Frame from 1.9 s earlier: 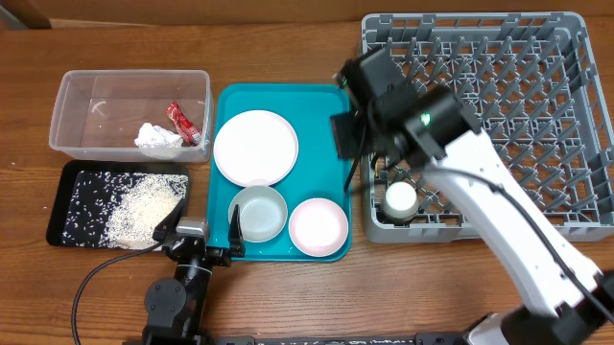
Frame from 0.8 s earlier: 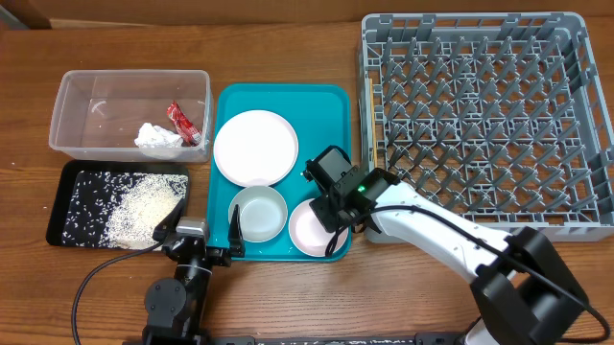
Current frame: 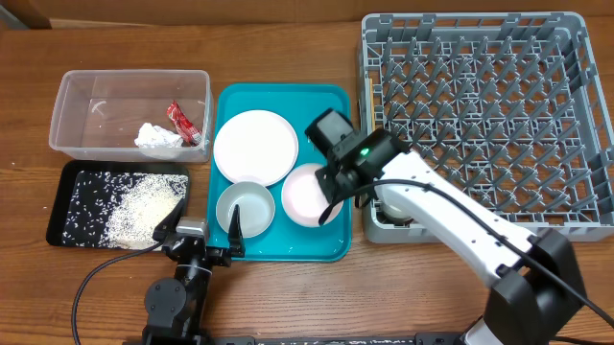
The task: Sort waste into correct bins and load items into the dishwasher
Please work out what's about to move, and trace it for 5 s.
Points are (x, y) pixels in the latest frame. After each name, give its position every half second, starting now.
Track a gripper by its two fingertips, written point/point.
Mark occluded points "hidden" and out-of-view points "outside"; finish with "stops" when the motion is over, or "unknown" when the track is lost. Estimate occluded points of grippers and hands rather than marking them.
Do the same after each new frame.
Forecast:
pink bowl: (312, 195) (406, 128) (466, 96) (443, 107) (425, 121) (426, 99) (423, 106) (419, 120) (404, 127) (395, 130) (393, 132)
robot's right gripper: (343, 179)/(343, 179) (446, 107)/(446, 107) (481, 111)/(481, 111) (456, 116)/(456, 116) (440, 130)/(440, 130) (442, 109)/(442, 109) (438, 118)/(438, 118) (426, 139)/(435, 138) (404, 151)/(422, 149) (305, 158)/(328, 157) (271, 205)/(288, 203)

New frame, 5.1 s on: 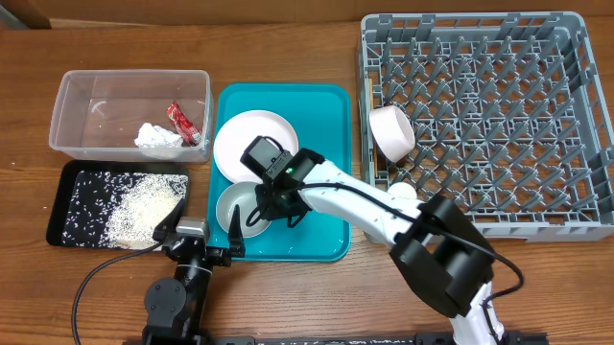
grey bowl: (246, 209) (290, 194) (443, 80) (460, 102) (453, 116) (448, 110) (445, 101) (446, 104) (451, 104) (428, 126) hidden
robot's right gripper: (274, 209)/(284, 207) (324, 183)/(325, 183) (461, 89)/(461, 89) (480, 111)/(481, 111) (472, 124)/(473, 124) (467, 125)/(467, 125) (465, 108)/(465, 108) (465, 117)/(465, 117) (469, 111)/(469, 111) (436, 141)/(452, 139) (354, 124)/(382, 128)

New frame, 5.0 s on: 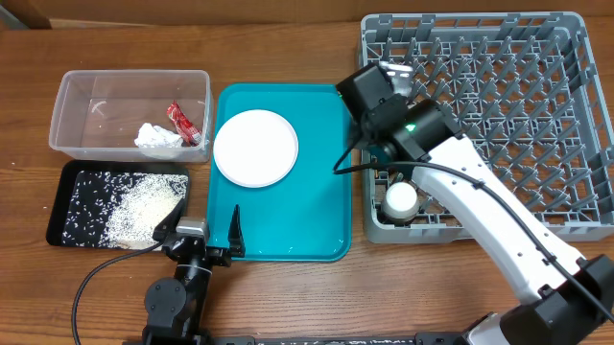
pale pink plate: (255, 148) (255, 148) (276, 153) (381, 77) (501, 66) (478, 99) stops
robot's right gripper: (354, 124)/(382, 128) (282, 158)/(301, 159) (311, 170)/(311, 170) (461, 77)/(462, 77) (536, 78)/(536, 78) (497, 83)/(523, 84) (400, 90)/(464, 93) (362, 165)/(421, 149) (529, 175)/(602, 176) (462, 198)/(514, 199) (445, 194)/(492, 192)

